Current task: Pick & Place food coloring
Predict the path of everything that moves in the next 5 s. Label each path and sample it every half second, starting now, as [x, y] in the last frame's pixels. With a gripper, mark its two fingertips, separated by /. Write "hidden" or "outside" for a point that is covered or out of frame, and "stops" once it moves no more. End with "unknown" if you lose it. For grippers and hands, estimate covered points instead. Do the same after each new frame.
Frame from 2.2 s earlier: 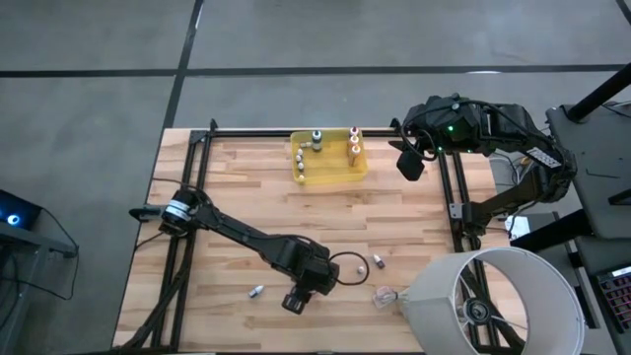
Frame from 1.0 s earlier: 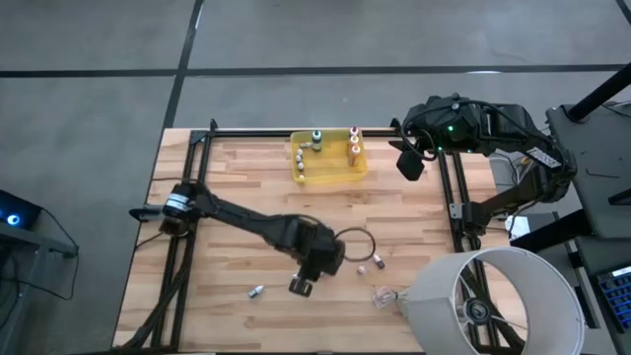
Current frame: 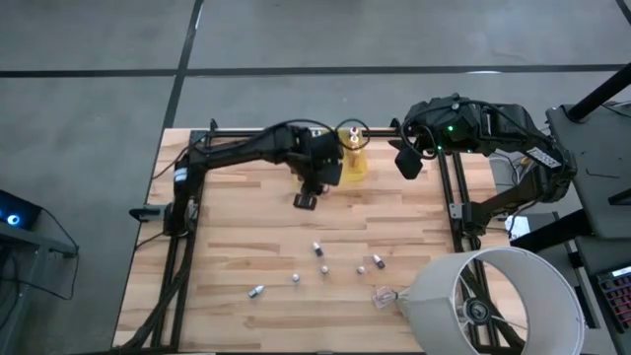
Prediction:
red food coloring bottle: [323, 185] [321, 171] [318, 157] [316, 146] [313, 144] [311, 143] [309, 144] stops
robot's left gripper: [324, 183]/[322, 190] [317, 155]/[317, 161] [314, 134]/[315, 140] [313, 142]/[314, 148] [307, 143]/[309, 148] [306, 138]/[307, 143] stops

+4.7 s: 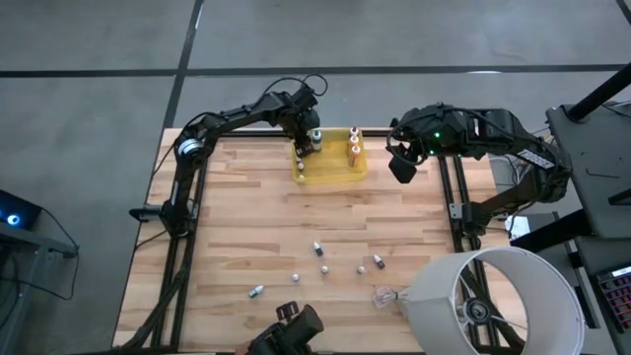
robot's left gripper: [305, 139]/[307, 145] [307, 133]/[310, 140] [305, 128]/[308, 135] [301, 133]/[304, 140] [306, 137]/[309, 145] [305, 148]/[307, 158] [295, 178]/[296, 188] [282, 225]/[281, 236] [270, 242]/[267, 254] [268, 255]/[266, 266] [281, 264]/[281, 275]

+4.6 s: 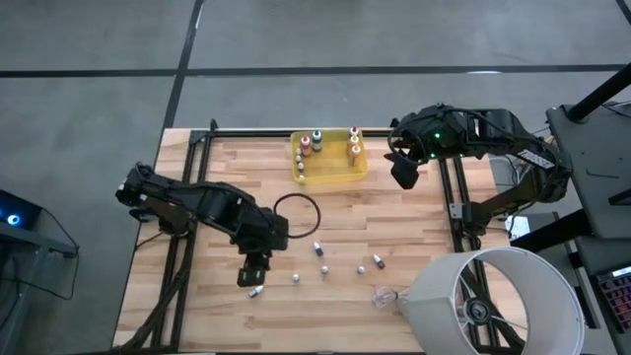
robot's left gripper: [270, 258]/[269, 269] [283, 265]/[283, 276] [291, 266]/[292, 277] [294, 271]/[295, 282] [286, 272]/[288, 282] [284, 273]/[286, 283] [291, 272]/[291, 282] [294, 272]/[294, 282] stops

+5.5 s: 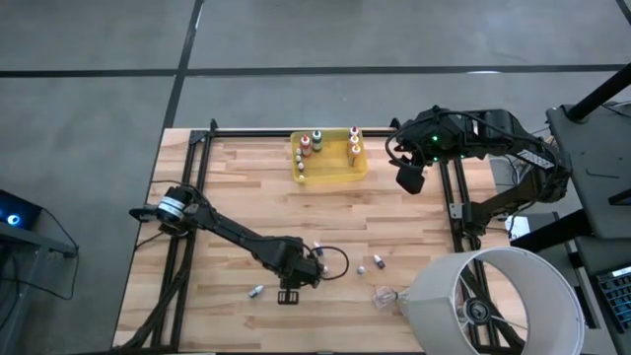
robot's left gripper: [296, 274]/[296, 280] [295, 275]/[295, 278] [294, 276]/[294, 280] [295, 275]/[295, 279] [296, 274]/[296, 278] [295, 273]/[295, 277] [298, 262]/[298, 266] [311, 224]/[311, 228] [314, 179]/[315, 182] [308, 155]/[309, 159] [309, 156]/[310, 159]

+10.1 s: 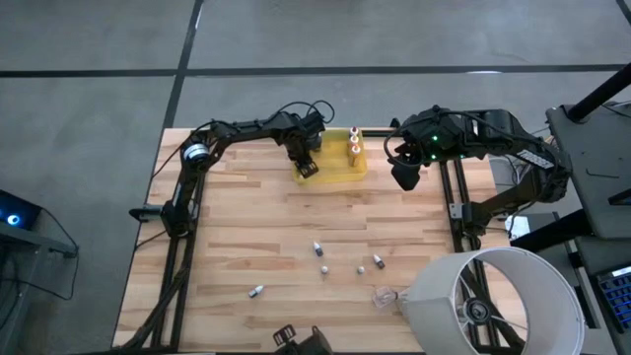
robot's left gripper: [303, 162]/[304, 165] [301, 162]/[305, 167] [303, 154]/[307, 159] [301, 153]/[304, 158] [303, 171]/[305, 178] [299, 191]/[302, 199] [291, 218]/[294, 226] [282, 253]/[286, 262] [304, 252]/[307, 261] [317, 251]/[319, 260] [326, 260]/[327, 268]

